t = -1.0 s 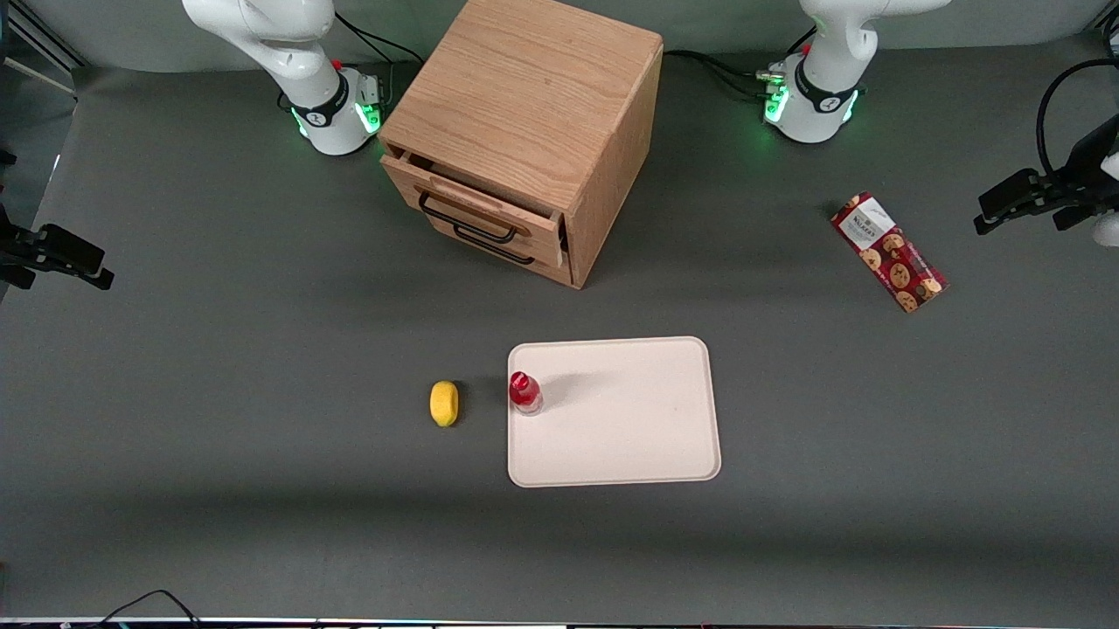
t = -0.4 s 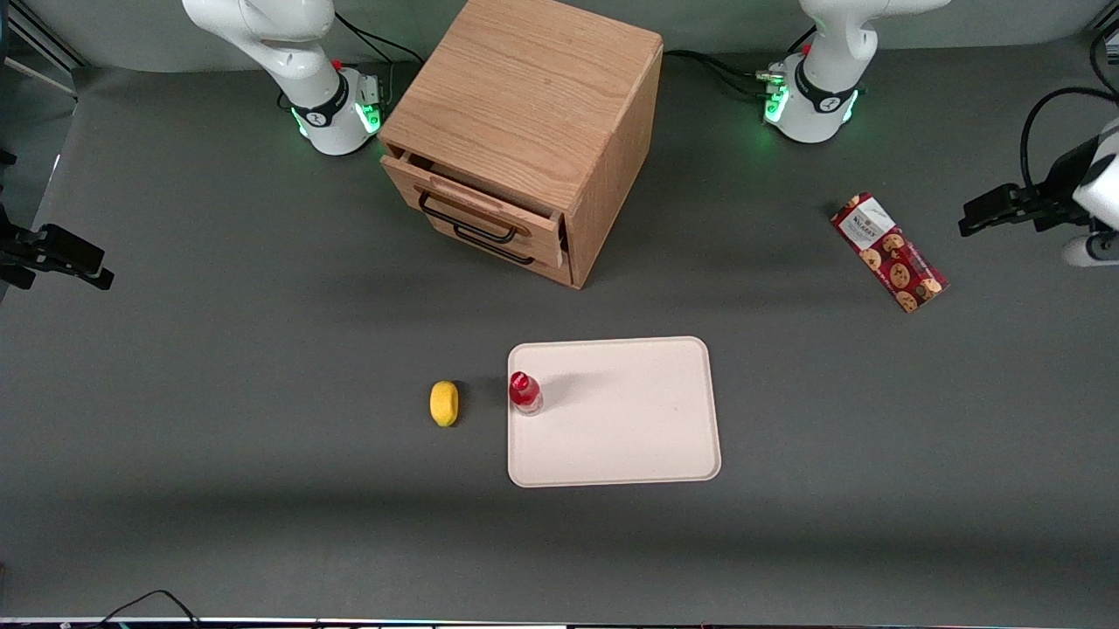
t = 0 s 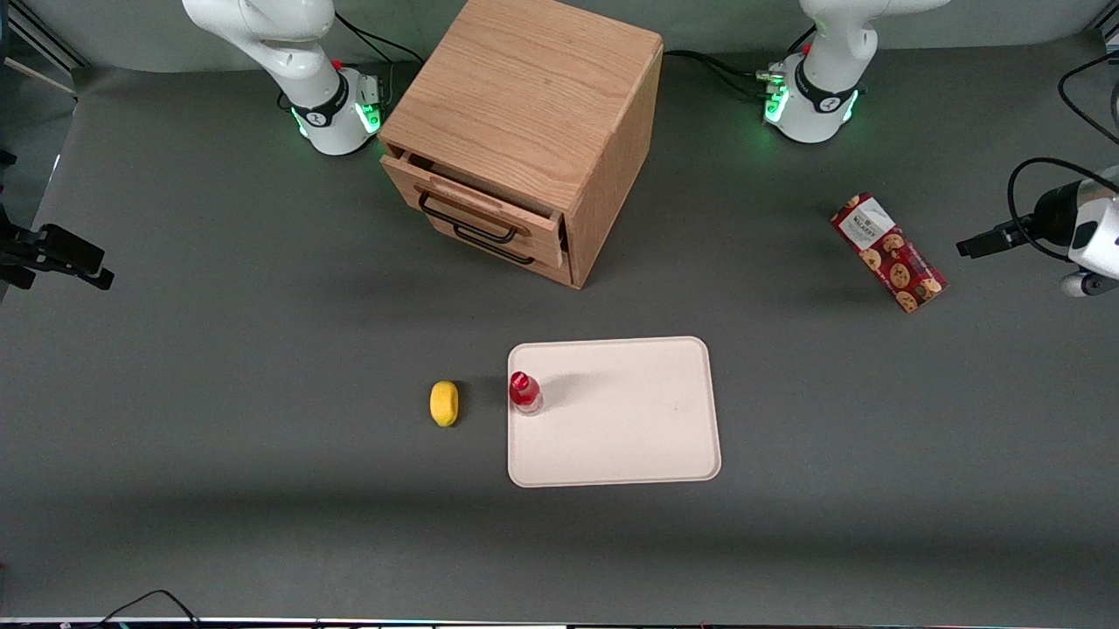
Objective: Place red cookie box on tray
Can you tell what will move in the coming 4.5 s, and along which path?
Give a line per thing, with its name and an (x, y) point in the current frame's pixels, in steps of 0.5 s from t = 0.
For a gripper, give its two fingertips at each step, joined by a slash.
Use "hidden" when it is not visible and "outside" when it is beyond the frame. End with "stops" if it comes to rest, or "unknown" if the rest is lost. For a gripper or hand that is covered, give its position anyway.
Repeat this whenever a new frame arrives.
red cookie box: (888, 253) (888, 253) (888, 253) (893, 252) (928, 264) (903, 299) (791, 362) (736, 390) (717, 396) (698, 402)
gripper: (962, 248)/(1014, 228) (923, 258)/(961, 235) (887, 258)/(920, 236) (890, 254)/(900, 247) (927, 264)/(929, 263) (903, 299)/(906, 299) (778, 367)/(780, 367) (704, 398)/(706, 398) (691, 406)/(705, 405) (680, 416)/(729, 416)

